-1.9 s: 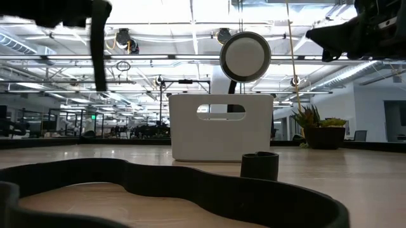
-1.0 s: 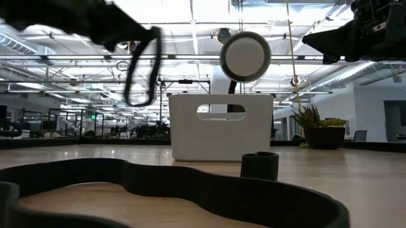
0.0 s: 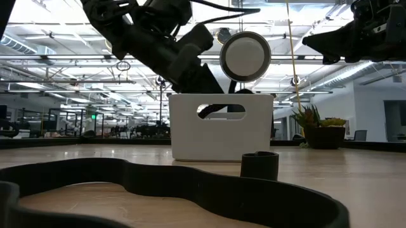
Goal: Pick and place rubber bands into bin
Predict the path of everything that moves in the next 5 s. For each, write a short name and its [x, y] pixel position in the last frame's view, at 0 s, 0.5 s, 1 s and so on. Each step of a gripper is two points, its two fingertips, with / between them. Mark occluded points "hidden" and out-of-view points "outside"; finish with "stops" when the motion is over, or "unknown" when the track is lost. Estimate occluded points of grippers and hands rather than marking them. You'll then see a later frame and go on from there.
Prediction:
robot's left gripper: [225, 100]/[226, 100] [225, 85]/[228, 82] [183, 44]/[183, 43] [165, 15]/[165, 15] [133, 12]/[133, 12] [123, 41]/[122, 41] [123, 34]/[123, 33] stops
robot's right gripper: [306, 41]/[306, 41] [306, 42]/[306, 42] [306, 46]/[306, 46] [306, 46]/[306, 46] [306, 46]/[306, 46] [306, 46]/[306, 46] outside outside outside outside outside

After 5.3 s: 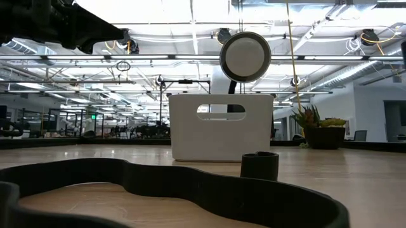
tan rubber band: hidden hidden [398, 70] [399, 22] [383, 39] [351, 45] [319, 50] [287, 56] [244, 68] [223, 67] [230, 100]
robot's left gripper: [123, 34]/[123, 32] [123, 34]/[123, 32] [123, 35]/[123, 33] [123, 37]/[122, 36] [123, 39]/[122, 38] [123, 40]/[122, 39] [126, 46]/[125, 45] stops
robot's right gripper: outside outside [373, 16]/[372, 17] outside outside [328, 24]/[328, 24] [324, 23]/[324, 23] [276, 12]/[276, 12] [225, 53]/[225, 53] [206, 33]/[206, 33] [222, 71]/[222, 71]

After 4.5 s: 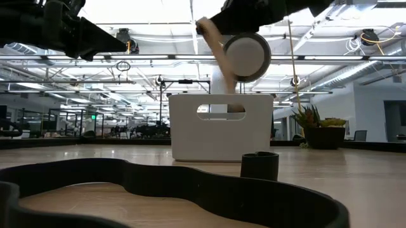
tan rubber band: [223, 67] [230, 100] [232, 120] [232, 127] hidden hidden hidden hidden hidden hidden hidden
robot's left gripper: [126, 47]/[126, 46] [126, 48]/[125, 47] [126, 48]/[125, 47] [126, 49]/[125, 48] [126, 50]/[125, 49] [125, 54]/[124, 53] [123, 61]/[122, 61] [119, 78]/[118, 78] [124, 51]/[122, 48] [159, 56]/[159, 55] [141, 92]/[110, 77]
robot's right gripper: [206, 33]/[206, 33] [222, 71]/[222, 71] [229, 98]/[229, 98] [225, 102]/[223, 102] [225, 69]/[222, 70] [273, 29]/[273, 30] [296, 28]/[296, 28] [296, 30]/[296, 30] [296, 33]/[296, 34] [296, 30]/[296, 30] [296, 30]/[296, 30]

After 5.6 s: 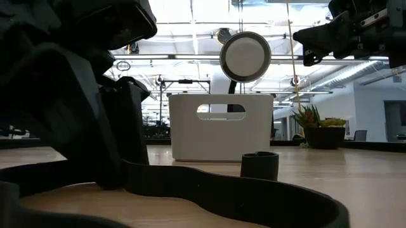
large black rubber band: [168, 199] [130, 125] [91, 32] [91, 60] [121, 71] [162, 88] [206, 108] hidden hidden hidden hidden
robot's left gripper: [137, 181]/[109, 194] [138, 74]/[137, 74] outside [92, 29]/[91, 29] [129, 45]/[129, 45] [198, 47]/[198, 47] [217, 77]/[217, 77] [217, 69]/[222, 70] [201, 35]/[205, 37] [145, 17]/[144, 17] [120, 58]/[119, 58]
robot's right gripper: [296, 31]/[296, 32] [296, 30]/[296, 30] [296, 30]/[296, 30] [296, 33]/[296, 33] [296, 32]/[295, 33] [296, 33]/[295, 33] [296, 34]/[295, 35] [296, 35]/[296, 35] [296, 36]/[296, 36] [296, 39]/[296, 39] [297, 53]/[297, 53]

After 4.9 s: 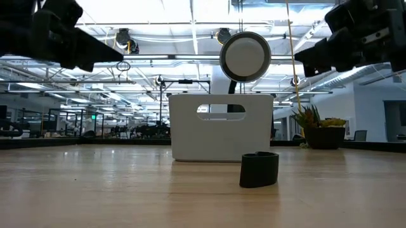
short wide black rubber band: [259, 170] [259, 170] [259, 170] [259, 170] [259, 170] [255, 133] [247, 71] [249, 24] [289, 31] [303, 39] [265, 76]
robot's left gripper: [123, 55]/[123, 55] [119, 61]/[118, 60] [118, 63]/[118, 62] [117, 62]/[117, 61] [117, 62]/[117, 61] [117, 66]/[116, 66] stops
robot's right gripper: [297, 49]/[297, 49] [295, 63]/[294, 63] [287, 29]/[286, 29] [302, 79]/[280, 79] [299, 107]/[253, 101] [269, 172]/[237, 155] [252, 155]/[251, 154] [246, 22]/[245, 22] outside [297, 36]/[297, 36] [256, 32]/[256, 32]

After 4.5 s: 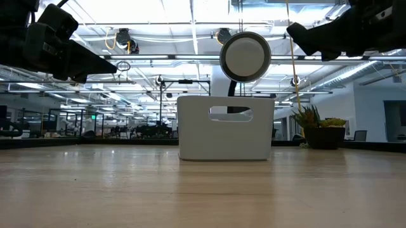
short wide black rubber band: [303, 39] [265, 76] [228, 113] hidden hidden hidden hidden hidden hidden hidden hidden
robot's right gripper: [297, 36]/[297, 36] [256, 32]/[256, 32] [224, 64]/[223, 65] [240, 65]/[231, 70] [258, 93]/[250, 93] [262, 100]/[256, 100] [254, 104]/[249, 105] [250, 94]/[250, 95] [247, 93]/[247, 94] [247, 90]/[244, 95] [236, 51]/[230, 63]

